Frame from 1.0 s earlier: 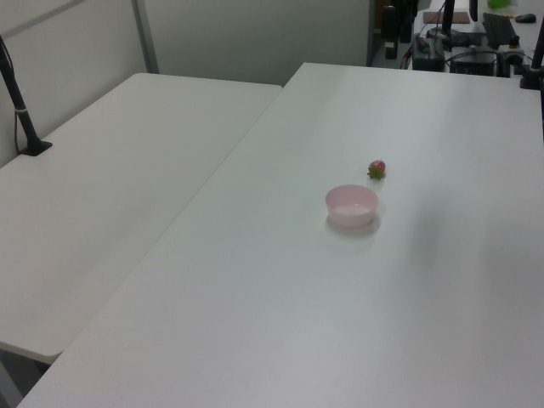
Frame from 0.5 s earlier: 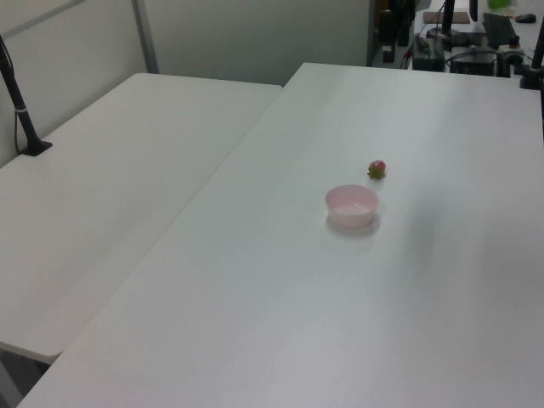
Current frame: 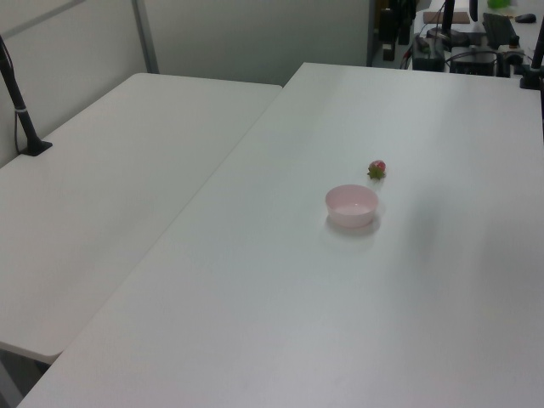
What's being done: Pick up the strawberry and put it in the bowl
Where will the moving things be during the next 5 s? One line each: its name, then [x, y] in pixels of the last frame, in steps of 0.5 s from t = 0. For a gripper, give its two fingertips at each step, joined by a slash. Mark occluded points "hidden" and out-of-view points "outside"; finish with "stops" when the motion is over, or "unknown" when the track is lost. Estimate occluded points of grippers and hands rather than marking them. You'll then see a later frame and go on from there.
gripper: [404, 44]/[389, 59] [405, 42]/[390, 56] [400, 52]/[385, 66] [398, 53]/[382, 68] [397, 54]/[382, 68] [395, 63]/[379, 78] [402, 92]/[379, 106] [399, 120]/[371, 131] [393, 150]/[368, 159] [386, 166]/[367, 173] [383, 167]/[370, 173]

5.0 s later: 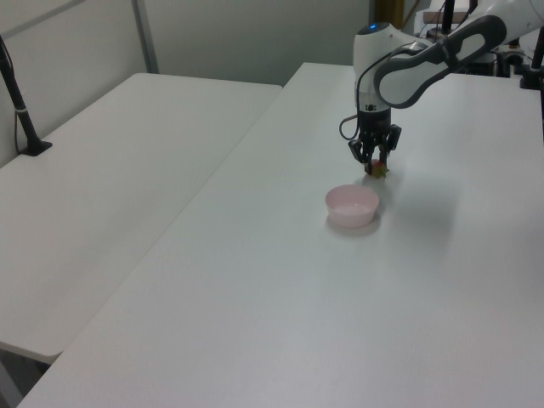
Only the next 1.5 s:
red strawberry: [377, 169] [355, 141] [342, 158] [347, 179]
gripper: [383, 167]/[369, 172] [356, 138]/[343, 143] [342, 161]/[329, 168] [355, 181]/[339, 192]

